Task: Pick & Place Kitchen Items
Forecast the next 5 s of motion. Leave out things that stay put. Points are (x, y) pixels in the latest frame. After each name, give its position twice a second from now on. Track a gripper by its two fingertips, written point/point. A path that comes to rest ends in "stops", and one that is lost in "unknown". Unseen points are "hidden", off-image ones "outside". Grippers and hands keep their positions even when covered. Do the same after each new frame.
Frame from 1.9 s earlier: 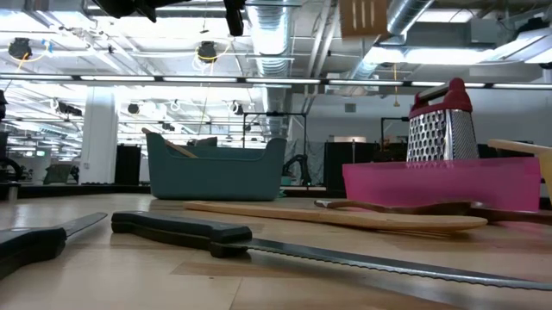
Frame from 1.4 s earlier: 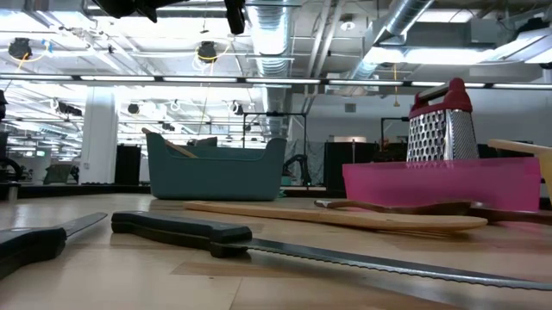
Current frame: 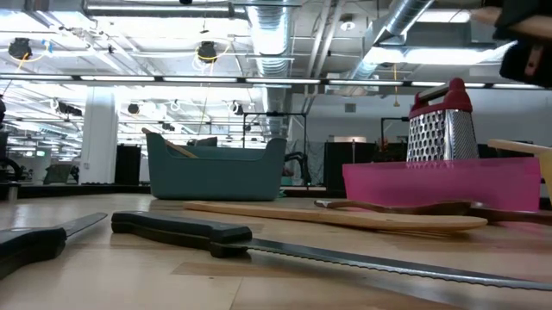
slotted wooden spatula: (540, 28) (541, 67) (538, 107) (536, 137) (540, 145) stops
long light wooden spoon: (338, 217) (338, 217) (338, 217) (338, 217) (338, 217) (338, 217) (335, 215) (317, 202) (305, 213) stops
robot's left gripper: outside outside outside outside (261, 96)/(234, 83) (271, 173)/(241, 171) (259, 215)/(242, 217) (241, 214)/(237, 214) (229, 63)/(229, 63) (187, 141)/(168, 137) (187, 182)/(159, 183)
robot's right gripper: (496, 30)/(494, 36) (504, 80)/(503, 86) (503, 89)/(500, 112) (478, 36)/(470, 74) outside/(447, 24) outside/(446, 26) outside/(445, 26) outside/(443, 17) outside/(436, 8) outside/(432, 26) outside/(428, 29)

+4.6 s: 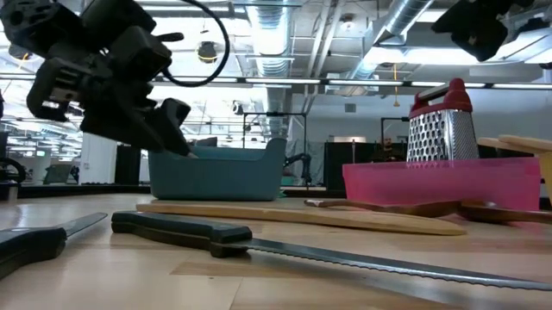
long light wooden spoon: (304, 216) (304, 216) (302, 214) (283, 186) (254, 82) hidden hidden hidden hidden (220, 2) (240, 3)
robot's left gripper: (185, 150)/(161, 148) (185, 199)/(157, 202) (174, 231)/(167, 234) (164, 209)/(158, 210) (176, 111)/(172, 106) outside outside outside (195, 20)/(197, 20) (184, 18)/(187, 20) (178, 27)/(180, 30)
robot's right gripper: outside/(431, 30) outside/(428, 29) outside/(428, 29) outside/(426, 21) outside outside outside outside outside outside outside

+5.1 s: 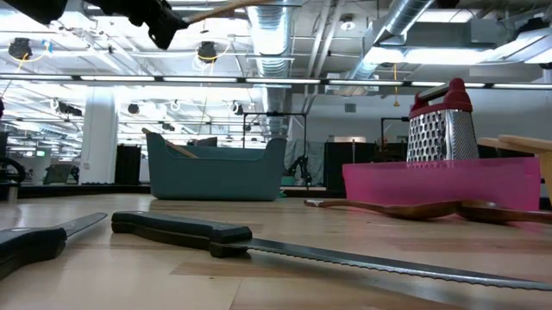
long light wooden spoon: (244, 3) hidden hidden hidden (195, 96) (186, 132) (192, 145) (198, 157) stops
robot's left gripper: (183, 22)/(186, 25) outside (181, 60)/(182, 63) (165, 83)/(165, 85) (146, 87)/(144, 88) (145, 112)/(143, 113) (149, 114)/(147, 115) (152, 127)/(150, 128) (156, 118)/(151, 121) outside (214, 49)/(177, 27)
robot's right gripper: outside outside outside outside outside/(390, 3) outside/(391, 7) stops

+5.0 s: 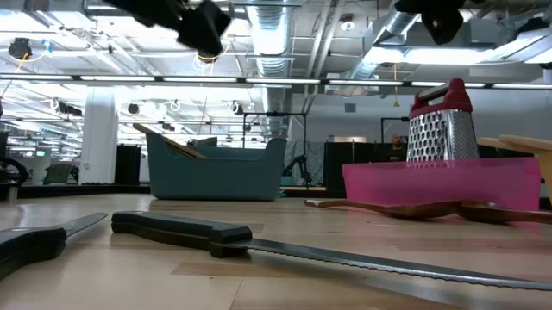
black-handled serrated bread knife: (302, 251) (302, 251) (300, 257) (298, 263) (309, 258) (299, 261) (298, 262) (283, 219) (255, 122) hidden hidden
robot's left gripper: (214, 49)/(177, 27) (193, 151)/(133, 128) (170, 194)/(95, 185) (178, 223)/(112, 224) (175, 221)/(130, 224) (164, 225)/(137, 226) (163, 224)/(147, 225) (204, 206)/(196, 207) (188, 130)/(184, 128) (185, 26)/(182, 21) outside
robot's right gripper: outside/(394, 7) outside/(399, 19) stops

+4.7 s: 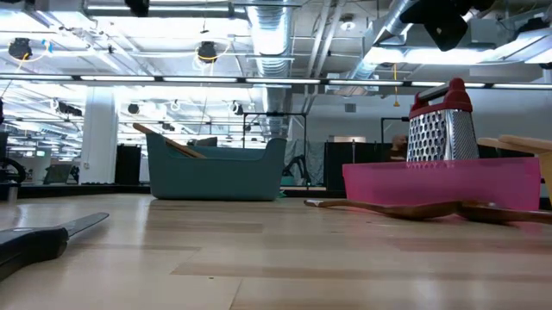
black-handled serrated bread knife: hidden hidden hidden hidden hidden (237, 3) (276, 40) (311, 70) (326, 77) (331, 87) (329, 92)
robot's left gripper: outside outside outside outside outside outside (243, 56)/(244, 61) (275, 79)/(276, 82) (285, 63)/(285, 65) (284, 95)/(282, 98) (283, 92)/(282, 95)
robot's right gripper: outside/(399, 19) outside/(399, 19) outside/(399, 19) outside/(399, 19) outside/(398, 20) outside/(399, 20) outside/(401, 17) outside/(402, 17) outside/(402, 16) outside (327, 50)/(334, 63)

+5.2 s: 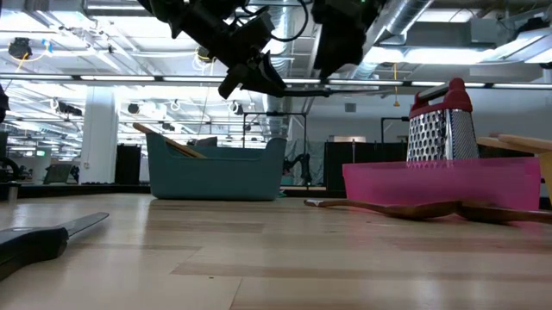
black-handled serrated bread knife: (329, 92) (330, 91) (332, 91) (334, 88) (338, 85) (374, 92) (421, 133) (436, 164) (440, 179) (440, 192) (440, 195)
robot's left gripper: (283, 92)/(282, 95) (284, 91)/(283, 94) (285, 90)/(284, 93) (287, 87)/(286, 91) (286, 86)/(284, 91) (273, 68)/(273, 75) outside outside outside (202, 4)/(201, 1) (213, 13)/(210, 8)
robot's right gripper: (316, 67)/(321, 77) (313, 83)/(315, 92) (310, 86)/(311, 95) (314, 90)/(314, 93) (315, 90)/(315, 93) (356, 81)/(357, 83) (400, 142)/(402, 144) (415, 168)/(417, 169) (414, 175)/(417, 175) (412, 191)/(415, 191) (395, 176)/(402, 176)

